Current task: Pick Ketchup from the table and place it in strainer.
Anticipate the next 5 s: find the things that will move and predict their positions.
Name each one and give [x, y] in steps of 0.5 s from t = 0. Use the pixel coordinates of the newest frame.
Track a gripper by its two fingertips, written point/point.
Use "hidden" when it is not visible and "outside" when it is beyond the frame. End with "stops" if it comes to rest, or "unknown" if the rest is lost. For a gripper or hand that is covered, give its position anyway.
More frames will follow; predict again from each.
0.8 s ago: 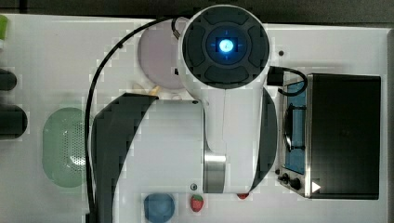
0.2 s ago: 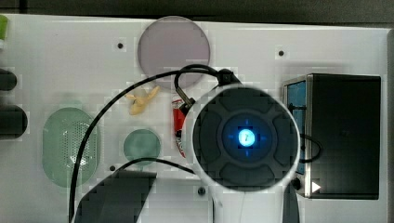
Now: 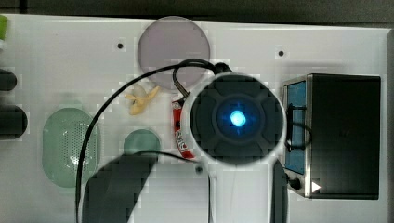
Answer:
red ketchup bottle: [188, 131] [188, 131] hidden hidden [187, 131] [186, 131] [187, 131] [188, 130] [169, 129] [123, 133] [77, 145]
gripper: [223, 145]/[194, 112] [213, 124]/[180, 112] [208, 125]/[177, 128] [207, 126]/[178, 131] [205, 133]/[179, 137] [204, 137]/[181, 141] [201, 135]/[184, 137] [206, 140]/[186, 143] [191, 128]/[167, 131] [139, 145]/[117, 147] [84, 154]/[61, 156]

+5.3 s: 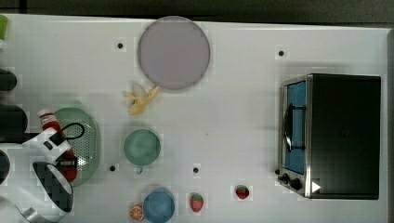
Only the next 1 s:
red ketchup bottle: [57, 148] [62, 149] [76, 150]
gripper: [71, 160]/[48, 161] [72, 163]/[48, 162] [82, 156]/[52, 153]

